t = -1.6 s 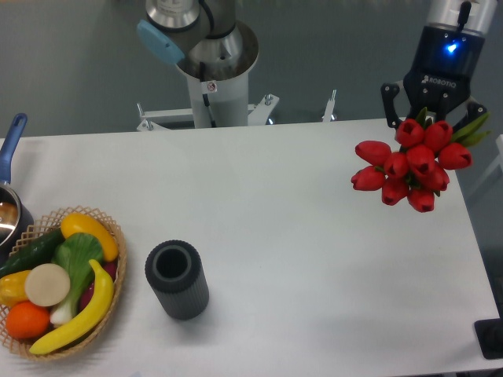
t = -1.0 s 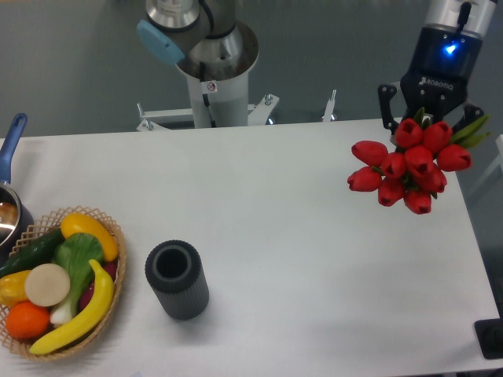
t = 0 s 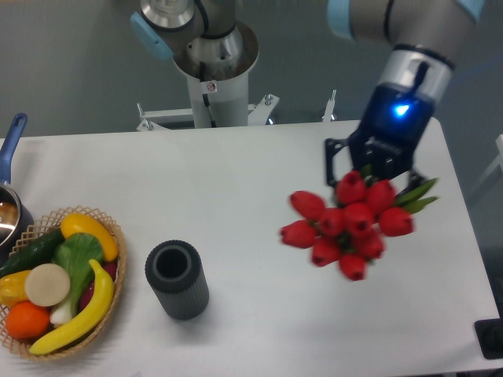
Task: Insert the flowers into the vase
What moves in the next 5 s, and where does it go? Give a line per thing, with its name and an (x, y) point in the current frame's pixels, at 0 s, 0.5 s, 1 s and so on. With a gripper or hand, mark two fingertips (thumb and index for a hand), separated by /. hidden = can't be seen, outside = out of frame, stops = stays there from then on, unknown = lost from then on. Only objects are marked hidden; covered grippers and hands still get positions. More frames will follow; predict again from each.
red tulip bouquet: (351, 222) (281, 210) (211, 197) (141, 185) (129, 195) (116, 205) (114, 212) (121, 216) (128, 221) (136, 228) (145, 235)
gripper: (361, 234)/(336, 223) (272, 241)/(249, 224) (212, 214)/(192, 194) (161, 222)/(145, 199) (129, 233)/(114, 210) (126, 243)/(112, 219) (125, 247)/(112, 223) (126, 249)/(114, 225) (134, 250)/(121, 227) (147, 257)/(134, 234) (153, 262)/(140, 240)

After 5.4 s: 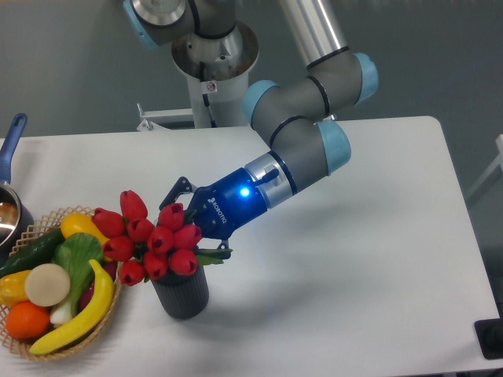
red tulip bouquet: (152, 240) (161, 243) (165, 247) (164, 248) (161, 247) (160, 247) (162, 246) (165, 243) (168, 242) (170, 243) (171, 236)
dark gray ribbed vase: (178, 280) (176, 279) (177, 279) (177, 279) (177, 277) (179, 274) (179, 274) (179, 271) stops
gripper: (154, 262)/(142, 240) (165, 263)/(152, 241) (169, 269)/(156, 248) (167, 268)/(154, 247) (164, 267)/(151, 246) (164, 266)/(151, 245) (166, 267)/(154, 246) (168, 265)/(156, 244) (171, 265)/(156, 240) (182, 270)/(156, 229) (189, 268)/(159, 223)

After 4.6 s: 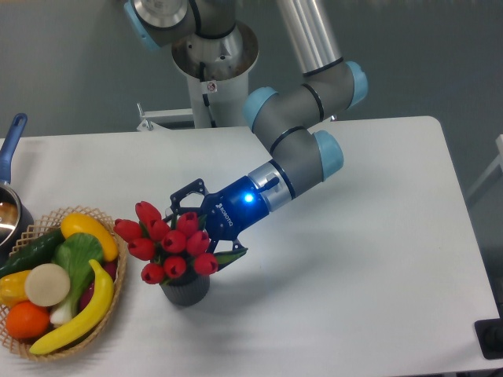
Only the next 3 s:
red tulip bouquet: (170, 243) (171, 235) (166, 229) (153, 225) (152, 225) (149, 230) (149, 244)
dark gray ribbed vase: (182, 270) (183, 270) (183, 269) (182, 269) (181, 268) (179, 271) (182, 284)
human hand: outside outside outside outside (171, 316)/(214, 275) (168, 311)/(209, 275) (178, 363)/(211, 319)
gripper: (184, 271)/(157, 227) (189, 267)/(160, 223) (190, 259)/(160, 217) (196, 251)/(165, 212) (219, 233)/(185, 200) (276, 210)/(236, 186) (336, 158)/(294, 141)

